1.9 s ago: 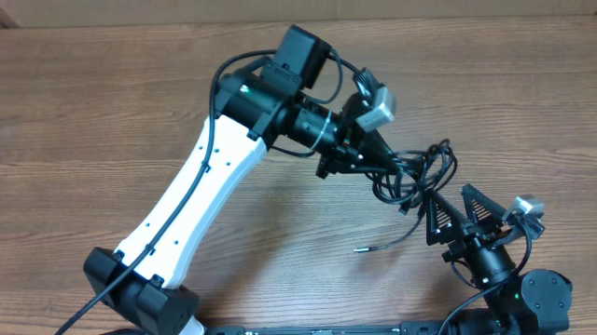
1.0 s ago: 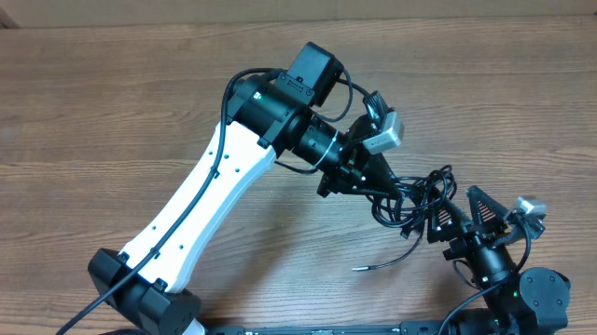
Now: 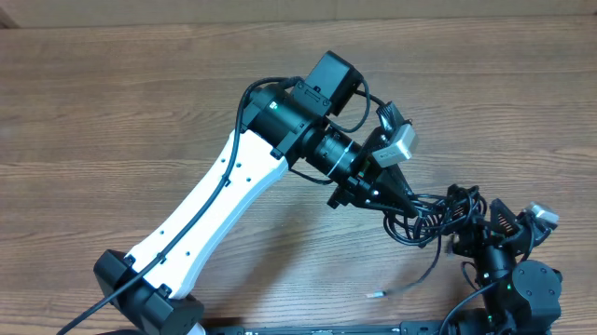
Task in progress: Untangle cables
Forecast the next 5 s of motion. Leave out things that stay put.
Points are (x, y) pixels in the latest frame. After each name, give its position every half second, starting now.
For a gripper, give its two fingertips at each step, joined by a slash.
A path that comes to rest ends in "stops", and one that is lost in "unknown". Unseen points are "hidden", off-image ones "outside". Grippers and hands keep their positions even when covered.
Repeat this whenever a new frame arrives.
tangled black cable bundle: (434, 221) (421, 221) (397, 224) (373, 226) (373, 196) (372, 166) (399, 154) (431, 167) (424, 175) (417, 183) (410, 191)
robot's left gripper: (419, 213)/(419, 213) (414, 208)/(414, 209) (392, 223)/(392, 224) (361, 231)/(361, 231) (358, 197)/(358, 197) (365, 164)/(365, 164) (398, 154)/(398, 154) (424, 170)/(424, 170) (430, 181)/(430, 181) (425, 186)/(425, 186) (416, 189)/(416, 189)
robot's right gripper: (455, 187)/(493, 200) (457, 186)/(495, 201) (462, 185)/(497, 202) (467, 185)/(502, 203) (467, 184)/(502, 203) (461, 183)/(497, 199) (448, 180)/(478, 187) (449, 182)/(477, 193) (445, 175)/(474, 191) (446, 176)/(475, 194) (447, 177)/(477, 196)

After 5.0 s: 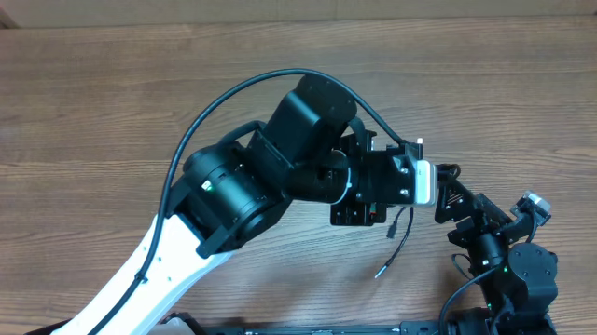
tangled black cable bundle: (410, 191) (406, 185) (370, 137) (349, 106) (372, 117) (402, 129) (420, 140) (437, 151) (443, 161) (447, 170) (441, 173)
robot's left gripper: (416, 189)/(416, 189) (406, 175)/(406, 176) (374, 134)/(374, 134) (334, 103)/(334, 103) (355, 93)/(356, 93) (399, 89)/(399, 89) (433, 118)/(433, 118) (439, 124)/(439, 124) (436, 126)/(437, 126) (425, 150)/(425, 150) (403, 164)/(403, 164)
robot's right gripper: (447, 177)/(477, 196) (448, 178)/(478, 197) (446, 174)/(475, 190) (419, 182)/(444, 168) (416, 188)/(438, 169) (415, 188)/(437, 170) (417, 186)/(435, 171) (428, 177)/(428, 177) (453, 184)/(453, 184) (471, 193)/(471, 193) (474, 191)/(474, 191)

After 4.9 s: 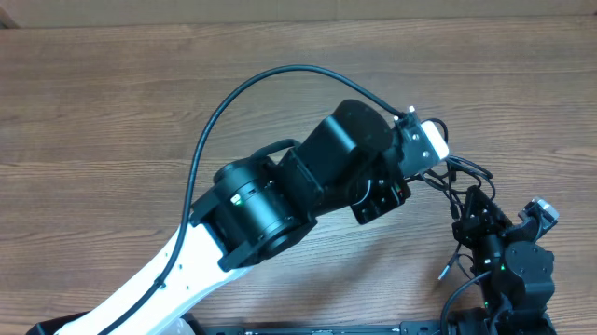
tangled black cable bundle: (450, 177) (407, 158) (364, 140) (391, 174) (400, 195) (392, 216) (391, 225) (392, 231) (400, 228) (412, 207) (412, 200)
robot's left gripper: (405, 163)/(405, 163) (382, 145)/(383, 146) (357, 131)/(357, 131) (381, 161)/(381, 161) (401, 182)/(401, 182) (392, 201)/(392, 201) (404, 208)/(404, 208) (410, 207)/(410, 208) (398, 173)/(407, 237) (374, 151)/(405, 207) (377, 145)/(419, 190)
robot's right gripper: (475, 191)/(475, 191) (450, 182)/(475, 192) (418, 187)/(460, 182) (397, 204)/(427, 178) (398, 205)/(413, 189) (397, 207)/(412, 189) (400, 204)/(408, 195) (401, 202)/(401, 202) (407, 195)/(407, 195) (438, 177)/(438, 177) (435, 173)/(435, 173)

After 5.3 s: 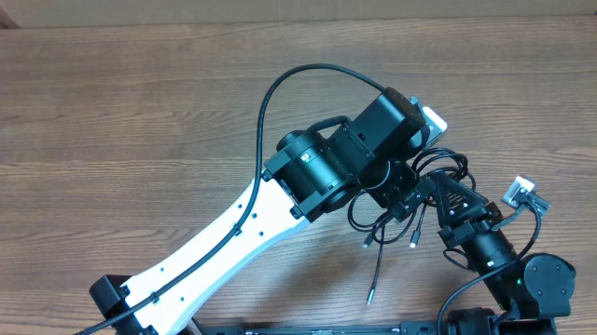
tangled black cable bundle: (410, 198) (410, 199) (410, 198) (410, 198) (409, 197) (412, 188) (414, 183) (413, 180) stops
robot's left gripper: (382, 145)/(424, 187) (389, 151)/(430, 194) (389, 155)/(429, 199) (383, 155)/(423, 198) (386, 152)/(427, 195) (372, 150)/(414, 192) (354, 139)/(397, 179) (338, 126)/(383, 163) (360, 145)/(402, 184) (361, 142)/(403, 180) (360, 136)/(404, 174)

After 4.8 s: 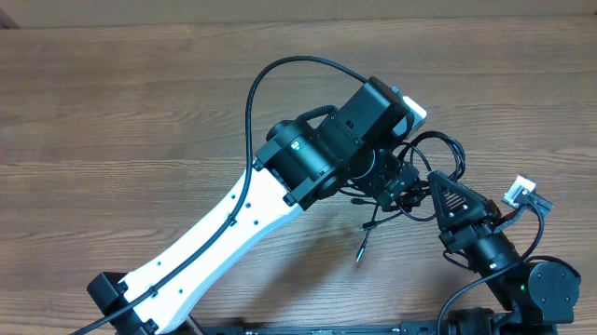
tangled black cable bundle: (409, 179) (411, 176) (398, 171) (397, 167) (393, 153) (396, 143) (416, 194) (393, 208) (379, 218) stops
robot's left gripper: (361, 137)/(405, 175) (351, 134)/(395, 172) (315, 130)/(358, 166) (302, 125)/(347, 160) (281, 112)/(331, 138) (288, 94)/(341, 112) (320, 102)/(364, 133) (348, 123)/(372, 170) (373, 156)/(369, 212) (387, 169)/(379, 204) (384, 188)/(384, 189)
robot's right gripper: (432, 174)/(432, 174) (428, 176)/(428, 176) (426, 177)/(426, 177) (426, 177)/(426, 177) (426, 178)/(426, 178) (427, 177)/(427, 177) (428, 177)/(428, 177) (400, 203)/(400, 203) (391, 219)/(391, 219) stops

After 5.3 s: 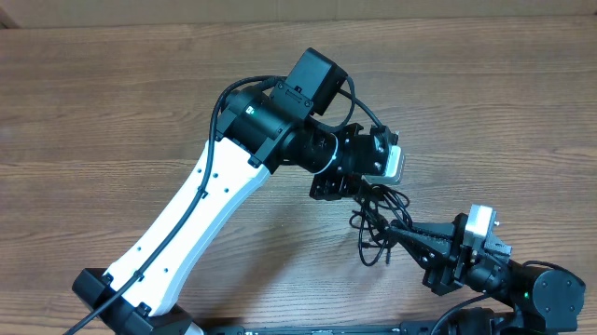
tangled black cable bundle: (379, 220) (378, 214) (377, 209) (358, 188) (366, 171) (384, 175) (395, 183) (404, 192) (393, 185) (382, 181) (377, 181)
robot's left gripper: (387, 179)/(383, 201) (391, 187)/(388, 200) (390, 192)/(389, 192) (365, 159)/(365, 159) (376, 143)/(376, 143) (399, 154)/(399, 154) (409, 162)/(409, 163) (426, 181)/(426, 181) (418, 168)/(418, 169) (396, 151)/(396, 151) (404, 163)/(404, 163)
robot's right gripper: (391, 222)/(391, 222) (393, 222)/(393, 222) (389, 233)/(399, 207) (391, 213)/(420, 179) (406, 193)/(431, 176) (409, 190)/(428, 178) (416, 186)/(425, 180) (419, 184)/(425, 181) (422, 182)/(422, 182) (416, 186)/(416, 186) (413, 187)/(433, 176)

